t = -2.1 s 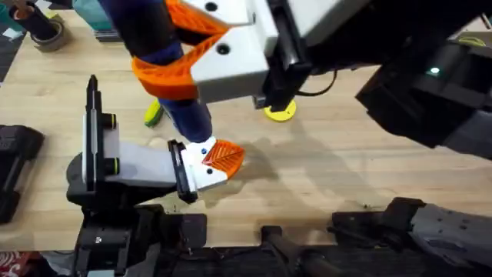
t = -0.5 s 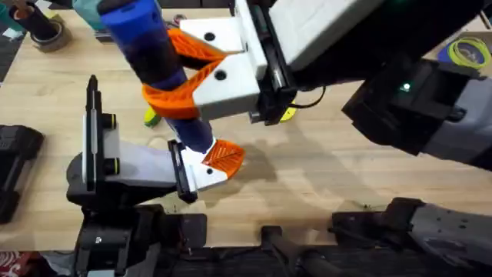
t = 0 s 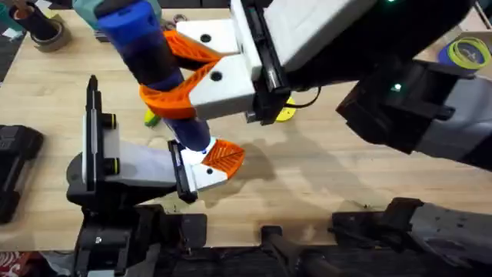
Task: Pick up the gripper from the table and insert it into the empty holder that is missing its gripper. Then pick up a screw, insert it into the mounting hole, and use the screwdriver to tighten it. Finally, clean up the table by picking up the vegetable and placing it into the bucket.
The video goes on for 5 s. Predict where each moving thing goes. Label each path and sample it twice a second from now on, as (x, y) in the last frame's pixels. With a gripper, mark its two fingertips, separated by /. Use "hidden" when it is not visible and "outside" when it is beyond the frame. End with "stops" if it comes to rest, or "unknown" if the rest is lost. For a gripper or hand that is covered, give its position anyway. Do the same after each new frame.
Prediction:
blue electric screwdriver: (158, 73) (160, 78) (161, 81) (163, 84) (163, 85) (164, 85) (164, 83) (164, 83) (165, 84) (164, 84) (162, 78)
right gripper: (140, 88)/(146, 37) (144, 93)/(149, 44) (146, 95)/(151, 46) (148, 99)/(153, 50) (149, 99)/(153, 51) (149, 98)/(154, 51) (148, 96)/(154, 50) (148, 94)/(154, 49) (149, 94)/(155, 50) (149, 97)/(155, 49) (147, 92)/(154, 44)

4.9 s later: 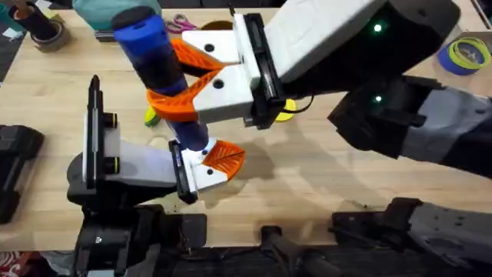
blue electric screwdriver: (162, 78) (162, 77) (159, 56) (184, 32) (299, 19) (330, 44) (340, 68) (351, 84) stops
left gripper: (244, 150)/(245, 152) (244, 150)/(245, 152) (244, 150)/(245, 152) (244, 150)/(245, 152) (244, 150)/(245, 152) (244, 150)/(245, 152) (244, 150)/(245, 152) (244, 150)/(245, 154) (244, 149)/(246, 157) (237, 133)/(250, 164) (220, 101)/(247, 143)
right gripper: (147, 92)/(154, 44) (147, 92)/(154, 43) (139, 68)/(151, 18) (154, 30)/(171, 0) (271, 7)/(287, 3) (306, 40)/(320, 25) (320, 73)/(330, 56) (329, 90)/(340, 70) (326, 93)/(342, 61) (335, 47)/(364, 23) (365, 19)/(413, 1)

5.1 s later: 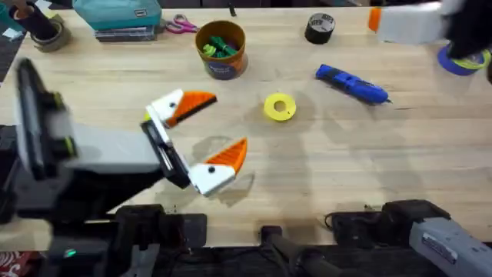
yellow and green toy corn: (155, 112) (155, 112) (155, 112) (155, 112) (155, 112) (153, 112) (148, 93) (140, 6) (169, 13) (198, 20) (218, 31)
left gripper: (217, 97)/(246, 138) (177, 79)/(216, 96) (152, 84)/(196, 94) (140, 98)/(187, 107) (131, 110)/(177, 119) (144, 111)/(164, 115) (138, 91)/(158, 95) (131, 3)/(150, 6) (160, 10)/(179, 14) (190, 18)/(208, 23) (205, 24)/(230, 33)
right gripper: (370, 19)/(421, 2) (370, 67)/(421, 50) (357, 92)/(401, 79) stops

